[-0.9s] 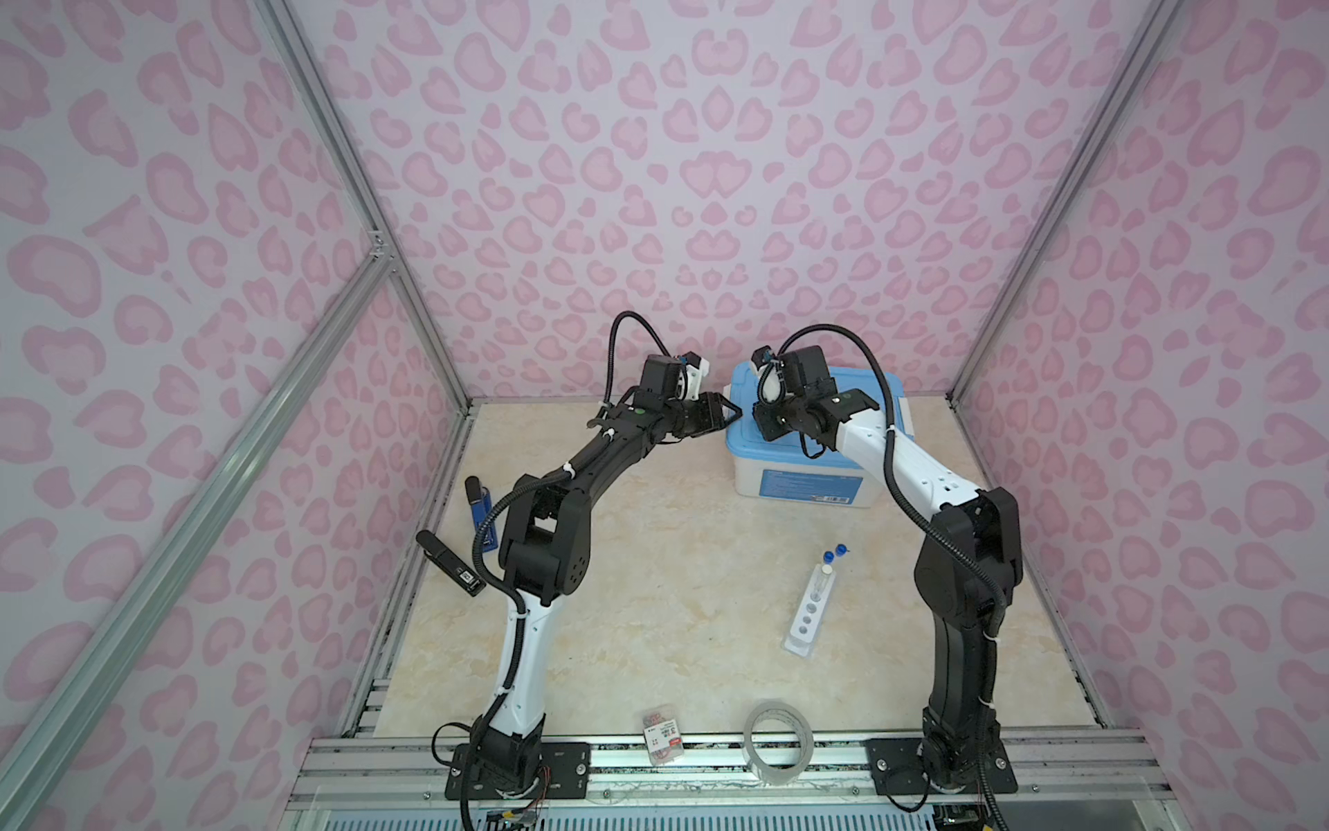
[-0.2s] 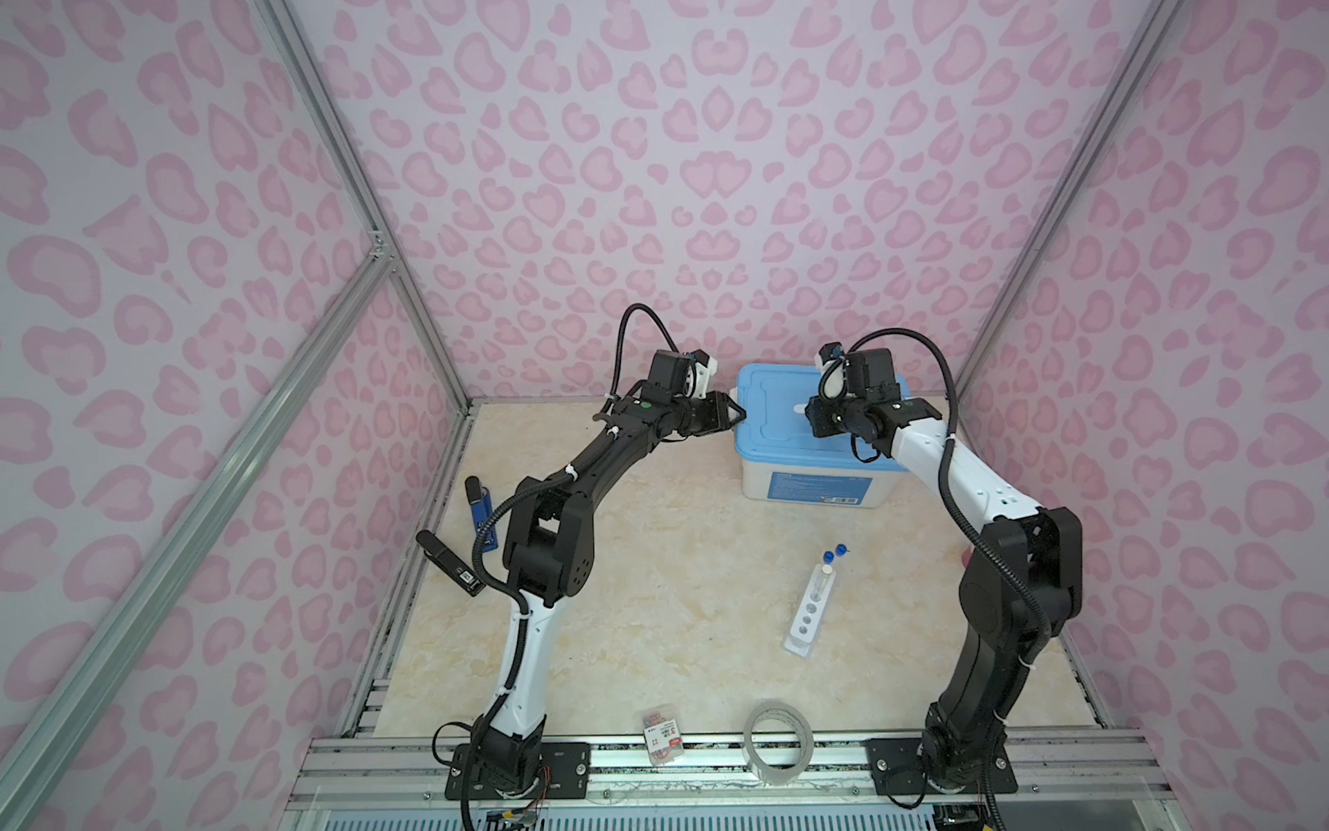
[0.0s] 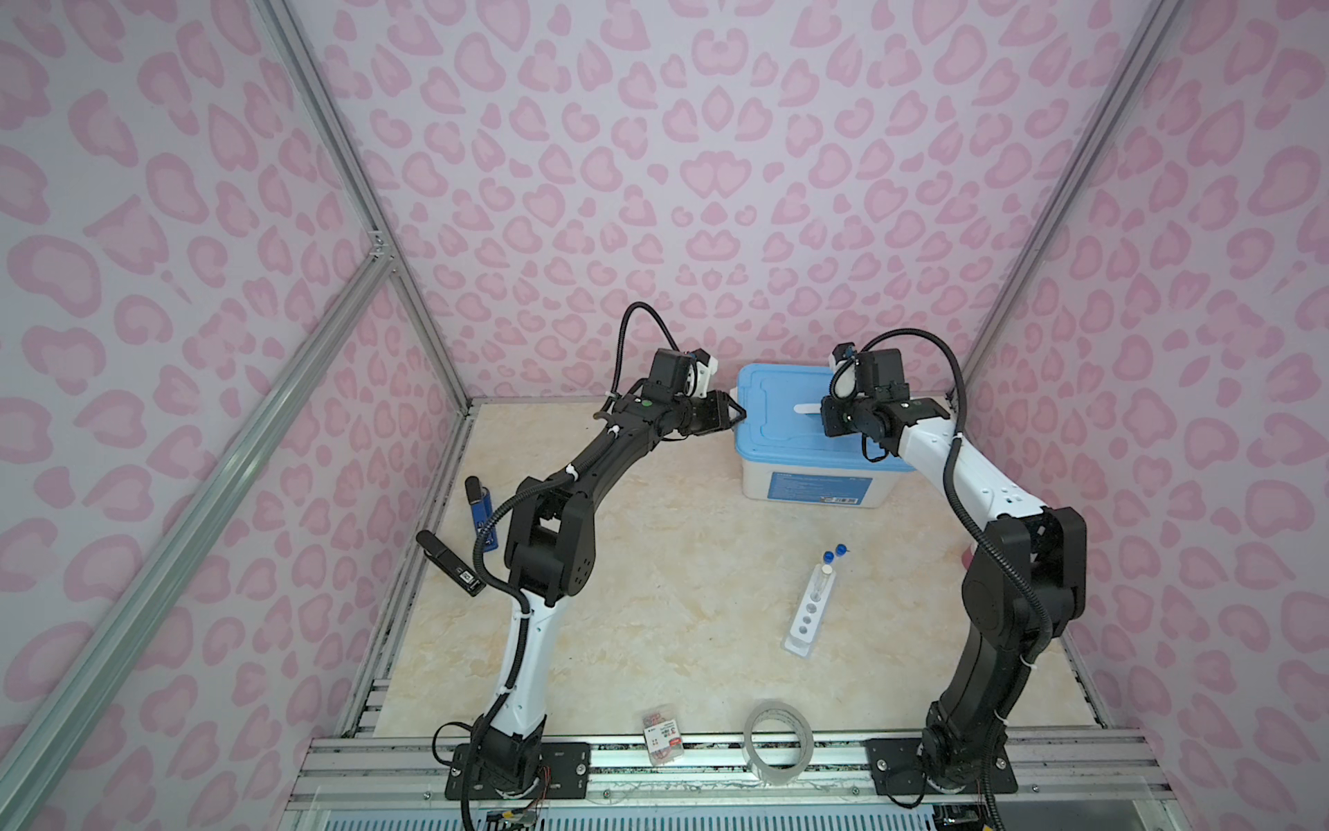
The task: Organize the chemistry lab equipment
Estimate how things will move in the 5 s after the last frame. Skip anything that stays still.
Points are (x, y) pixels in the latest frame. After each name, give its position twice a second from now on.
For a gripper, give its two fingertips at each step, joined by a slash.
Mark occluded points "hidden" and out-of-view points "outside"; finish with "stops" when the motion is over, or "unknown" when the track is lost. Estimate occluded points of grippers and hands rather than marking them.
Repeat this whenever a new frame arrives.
robot's left gripper: (732, 418)/(747, 414) (734, 415)/(749, 411) (735, 414)/(750, 411) (736, 414)/(751, 412) (737, 413)/(753, 411) (737, 413)/(753, 413) (720, 402)/(739, 402) (696, 410)/(715, 409) (610, 383)/(638, 385) (553, 447)/(591, 447) (528, 509)/(570, 505)
robot's right gripper: (821, 411)/(837, 408) (822, 414)/(838, 411) (819, 412)/(835, 409) (814, 412)/(830, 408) (810, 412)/(826, 408) (807, 411)/(823, 408) (808, 409)/(825, 405) (815, 401)/(836, 397) (835, 402)/(870, 394) (863, 458)/(908, 455) (882, 506)/(942, 512)

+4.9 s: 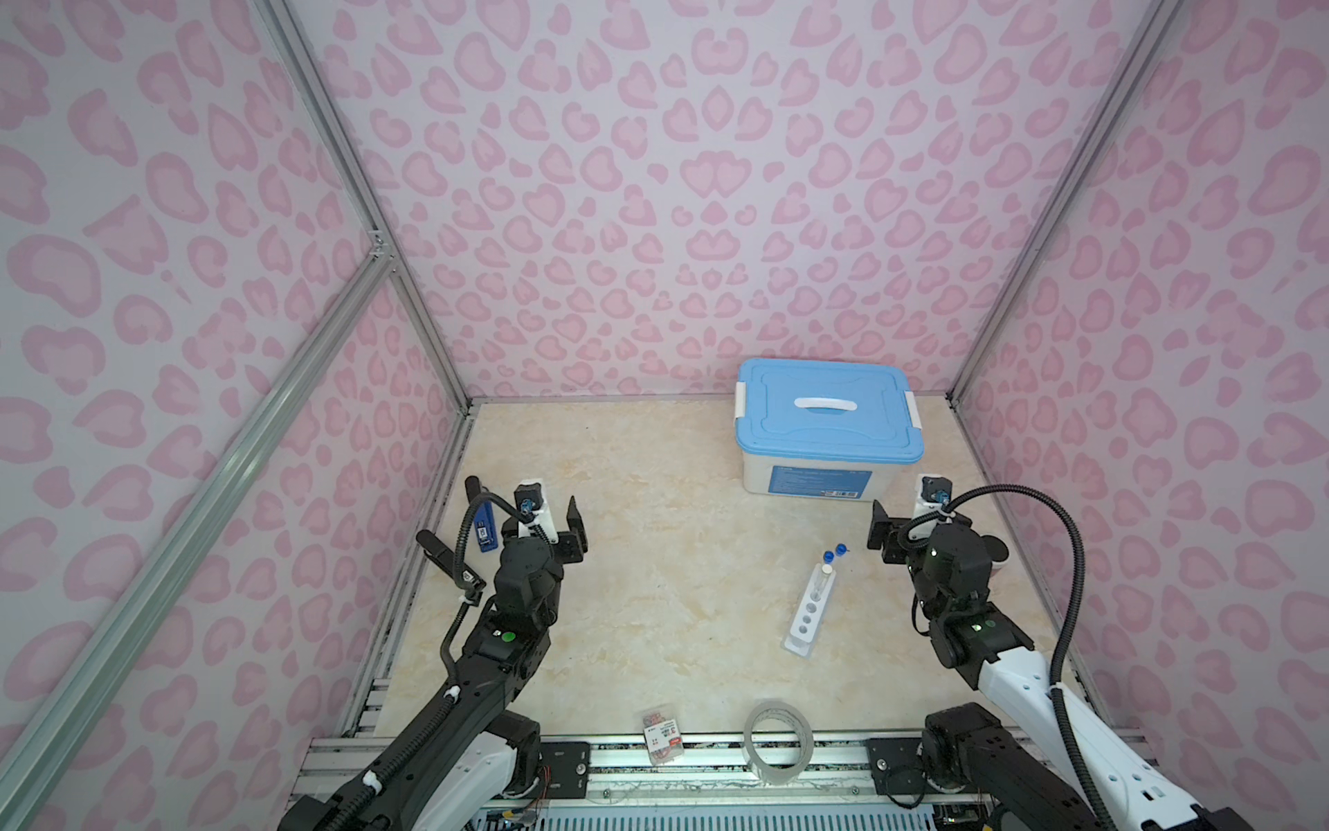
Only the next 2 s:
robot's left gripper: (530, 503)/(573, 499) (511, 521)/(554, 514) (511, 516)/(552, 511) stops
robot's right gripper: (876, 503)/(934, 506) (883, 527)/(941, 537) (878, 506)/(933, 517) (876, 501)/(930, 511) (870, 494)/(924, 498)

